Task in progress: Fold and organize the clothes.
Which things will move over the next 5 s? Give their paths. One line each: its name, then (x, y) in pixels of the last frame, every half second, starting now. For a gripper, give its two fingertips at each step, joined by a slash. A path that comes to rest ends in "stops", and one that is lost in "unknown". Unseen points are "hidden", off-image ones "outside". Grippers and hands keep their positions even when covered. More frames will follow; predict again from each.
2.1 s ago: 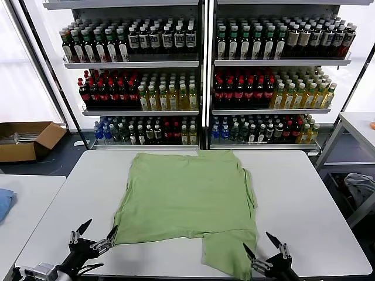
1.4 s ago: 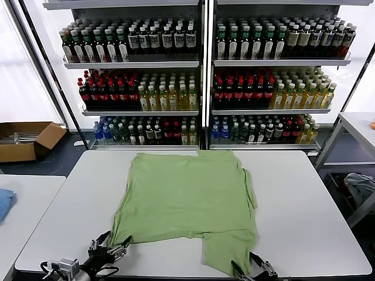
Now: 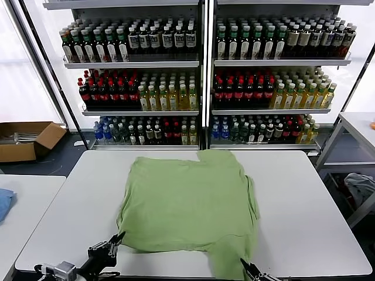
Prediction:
green polo shirt: (192, 208) (192, 204) (194, 192) (192, 189) (192, 189) (192, 189) (192, 189) (192, 190) (190, 197) (185, 213) (181, 224)
robot's left gripper: (121, 232)/(123, 232) (123, 220)/(125, 220) (128, 199)/(130, 200) (132, 193)/(134, 193) (120, 191)/(130, 193) (112, 199)/(133, 202) (121, 205)/(135, 208) (126, 209)/(128, 209) (123, 217)/(124, 217) (108, 238)/(109, 238) (91, 249)/(98, 250)
robot's right gripper: (246, 259)/(244, 259) (252, 233)/(250, 233) (248, 202)/(246, 202) (236, 190)/(235, 190) (245, 195)/(232, 197) (260, 214)/(239, 216) (256, 219)/(245, 220) (251, 220)/(250, 220) (252, 227)/(250, 228) (252, 252)/(251, 252) (260, 250)/(249, 251)

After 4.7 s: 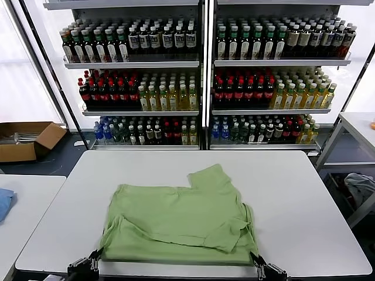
green polo shirt: (182, 221) (180, 225) (179, 226) (179, 226) (179, 226) (179, 226) (179, 226) (179, 226) (178, 230) (179, 238) (179, 241)
robot's left gripper: (100, 248)/(101, 248) (83, 243)/(97, 245) (88, 214)/(112, 218) (102, 192)/(122, 195) (108, 188)/(126, 191) (119, 191)/(132, 193) (125, 192)/(127, 192) (121, 187)/(122, 187) (116, 187)/(117, 187) (107, 209)/(108, 210) (98, 224)/(106, 225)
robot's right gripper: (253, 258)/(251, 259) (264, 232)/(249, 234) (253, 188)/(234, 191) (240, 173)/(223, 176) (231, 177)/(215, 181) (224, 179)/(215, 181) (218, 180)/(217, 180) (222, 173)/(221, 174) (228, 187)/(227, 187) (238, 220)/(237, 221) (254, 221)/(246, 223)

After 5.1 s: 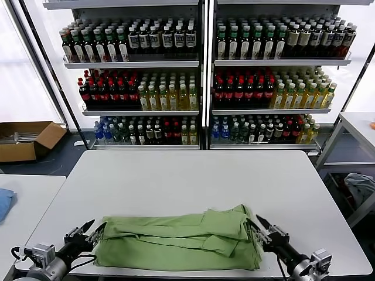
green polo shirt: (179, 241) (179, 241) (179, 241) (174, 241) (162, 239) (148, 236) (133, 232) (127, 231) (135, 233) stops
robot's left gripper: (94, 221)/(104, 223) (87, 229)/(111, 229) (95, 239)/(116, 236) (106, 240)/(112, 240) (80, 220)/(82, 220) (37, 186)/(39, 186) (101, 195)/(103, 196) (143, 216)/(145, 216) (158, 223)/(167, 225) (131, 209)/(155, 213) (101, 218)/(124, 220)
robot's right gripper: (261, 214)/(250, 217) (295, 204)/(273, 206) (302, 206)/(280, 208) (303, 204)/(280, 205) (304, 199)/(281, 201) (297, 197)/(275, 199) (299, 196)/(276, 198) (299, 195)/(276, 197) (298, 194)/(274, 195) (293, 196)/(270, 198) (286, 197)/(264, 201)

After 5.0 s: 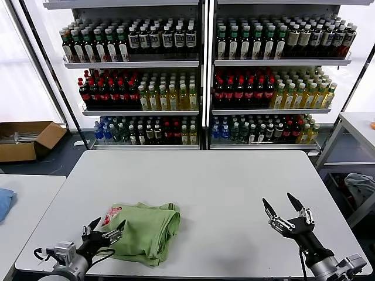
green polo shirt: (137, 234) (138, 234) (139, 234) (125, 233) (66, 219) (40, 211) (83, 217) (134, 222) (146, 225) (146, 225) (154, 225)
robot's left gripper: (101, 218)/(124, 220) (100, 225)/(121, 226) (108, 228)/(118, 227) (105, 228)/(107, 227) (36, 208)/(38, 207) (8, 189)/(10, 188) (99, 208)/(100, 208) (157, 214)/(160, 214) (164, 203)/(179, 204) (131, 189)/(152, 187) (118, 187)/(140, 184)
robot's right gripper: (286, 197)/(264, 201) (285, 197)/(262, 201) (283, 196)/(260, 201) (282, 196)/(260, 200) (279, 194)/(257, 198) (283, 194)/(261, 197) (292, 194)/(269, 197) (288, 199)/(265, 202) (257, 211)/(236, 215) (207, 225)/(187, 232) (178, 231)/(164, 238)

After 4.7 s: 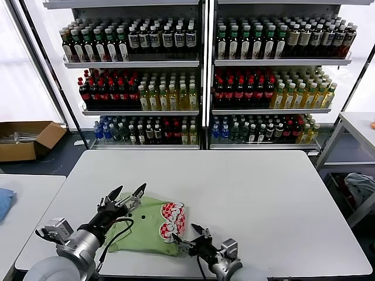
green polo shirt: (146, 225) (160, 225) (173, 225) (185, 224) (193, 222) stops
robot's left gripper: (123, 188)/(145, 186) (118, 187)/(139, 184) (117, 187)/(139, 184) (118, 188)/(139, 185) (119, 186)/(139, 182) (117, 189)/(137, 185) (120, 188)/(140, 184) (114, 190)/(135, 186) (99, 186)/(120, 183) (75, 182)/(102, 183) (61, 185)/(90, 188)
robot's right gripper: (192, 229)/(172, 237) (173, 231)/(164, 236) (187, 228)/(185, 229) (222, 219)/(219, 221) (230, 207)/(216, 215) (215, 212)/(195, 220) (202, 200)/(182, 208) (190, 208)/(170, 218) (221, 180)/(199, 187) (280, 187)/(255, 190) (299, 204)/(272, 206)

